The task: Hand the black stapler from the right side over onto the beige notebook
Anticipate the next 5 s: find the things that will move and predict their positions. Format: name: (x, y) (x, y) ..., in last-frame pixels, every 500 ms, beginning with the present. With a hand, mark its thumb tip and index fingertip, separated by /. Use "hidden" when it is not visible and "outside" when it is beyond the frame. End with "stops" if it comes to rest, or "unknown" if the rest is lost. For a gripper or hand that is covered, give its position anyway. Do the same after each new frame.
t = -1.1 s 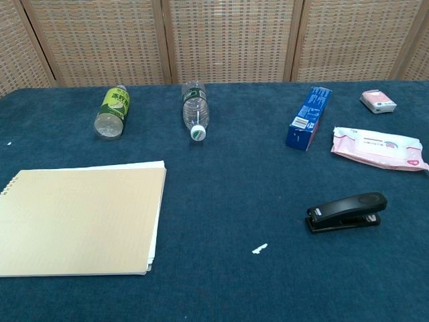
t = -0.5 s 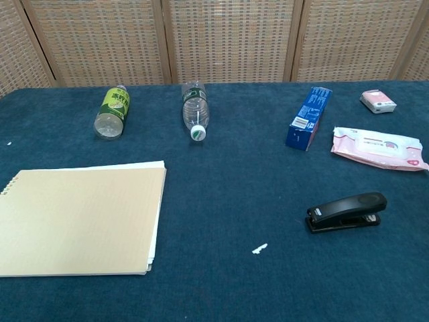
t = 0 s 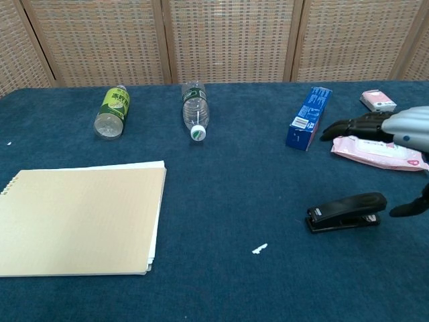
black stapler: (347, 212) (347, 212) (346, 211) (317, 186) (247, 183) (212, 207) (211, 217) stops
left robot hand: outside outside outside outside outside outside outside outside outside (19, 176)/(69, 84) (103, 197)/(185, 145)
right robot hand: (391, 213)/(322, 138) (360, 223)/(315, 182) (346, 227)/(320, 202) (315, 202)/(292, 185) (250, 197)/(224, 187) (219, 217)/(191, 214) (238, 212)/(182, 205) (289, 176)/(201, 151) (377, 116)/(310, 50) outside outside

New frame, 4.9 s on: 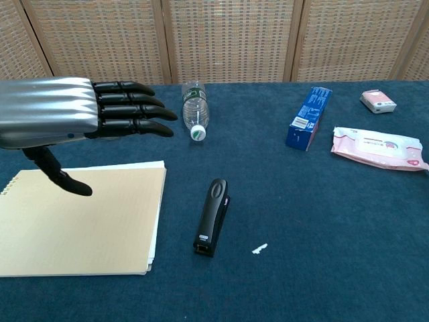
black stapler: (212, 217) (212, 217) (212, 217) (212, 217) (215, 217) (205, 197) (126, 175) (77, 179) (70, 191) stops
left robot hand: (90, 193)/(172, 134) (153, 213)/(239, 187) (172, 226)/(242, 222) (188, 234)/(241, 235) (201, 239)/(233, 239) (193, 222)/(220, 220) (124, 200)/(147, 191) (78, 202)/(100, 191) (61, 218)/(110, 192) (35, 194)/(89, 126) (10, 149)/(40, 50)

